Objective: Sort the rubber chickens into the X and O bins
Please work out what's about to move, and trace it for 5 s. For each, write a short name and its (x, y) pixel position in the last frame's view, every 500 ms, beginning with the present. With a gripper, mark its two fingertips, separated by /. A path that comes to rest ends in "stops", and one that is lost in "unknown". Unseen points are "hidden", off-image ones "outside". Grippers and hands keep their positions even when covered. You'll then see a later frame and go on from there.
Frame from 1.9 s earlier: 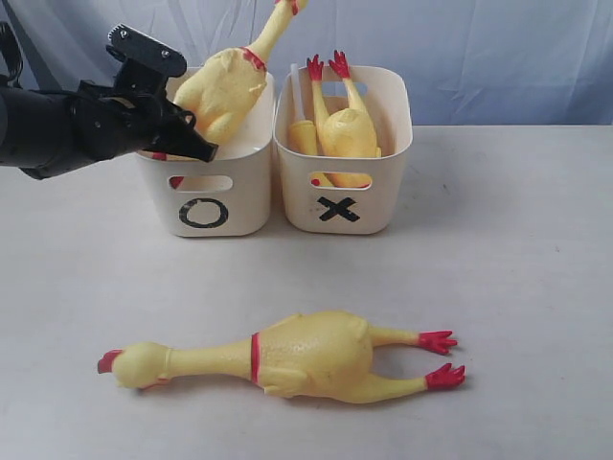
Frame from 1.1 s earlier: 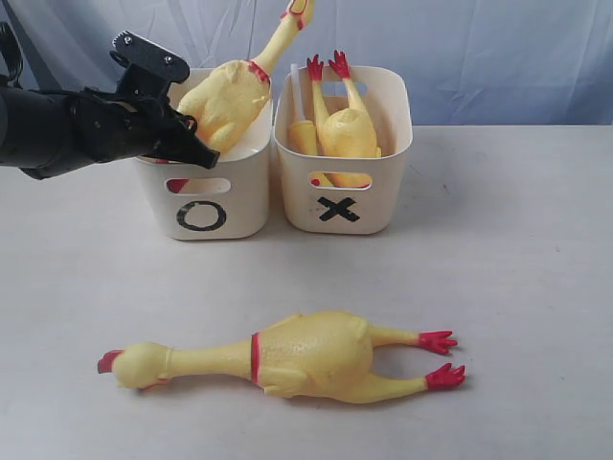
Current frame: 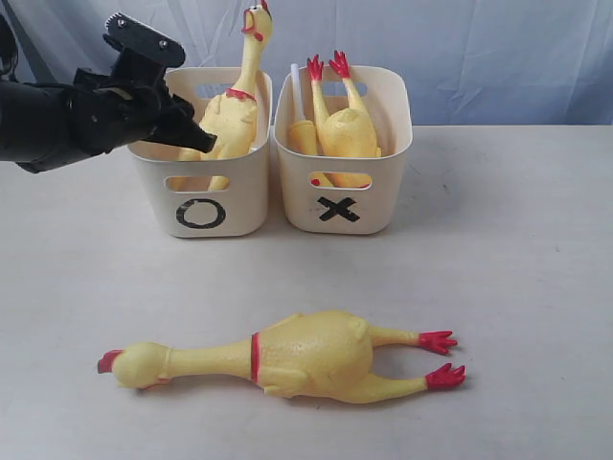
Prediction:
yellow rubber chicken: (290, 358) (290, 358) (290, 358) (290, 358) (290, 358) (290, 358) (290, 358) (290, 358) (291, 356) (299, 309) (288, 185)
robot's left gripper: (168, 97)/(194, 111) (168, 78)/(195, 94) (164, 90)/(189, 110) (208, 233)/(211, 267) (231, 288)/(235, 338) (221, 313)/(222, 364) (218, 333)/(217, 384) (233, 350)/(230, 390) (235, 350)/(234, 374) (242, 319)/(242, 343) (239, 204)/(247, 225)

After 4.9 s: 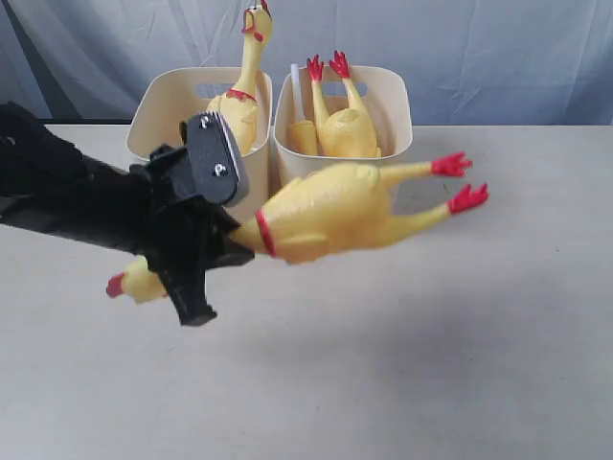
yellow rubber chicken: (229, 126) (229, 126) (229, 126) (229, 126) (224, 128) (220, 130) stops
yellow rubber chicken: (303, 222) (230, 34) (207, 27) (184, 19) (187, 55) (189, 78) (187, 87) (184, 101) stops
cream bin marked O: (201, 156) (201, 156) (201, 156) (201, 156) (195, 162) (189, 166) stops
robot's left gripper: (245, 243)/(251, 266) (182, 61)/(201, 80) outside/(179, 6) (178, 43)/(196, 47) (176, 106)/(192, 110) (174, 120)/(190, 124) (167, 127)/(193, 134) (161, 121)/(200, 131) (147, 51)/(185, 64) (108, 38)/(109, 38) (40, 63)/(41, 63)

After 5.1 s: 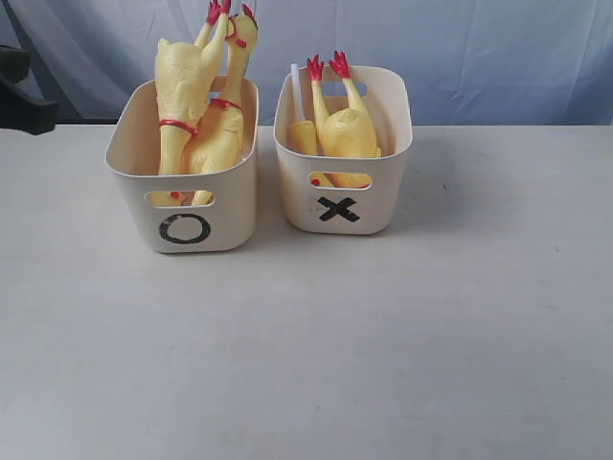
robot's left gripper: (18, 60)/(19, 60) outside outside outside outside outside outside outside outside outside outside

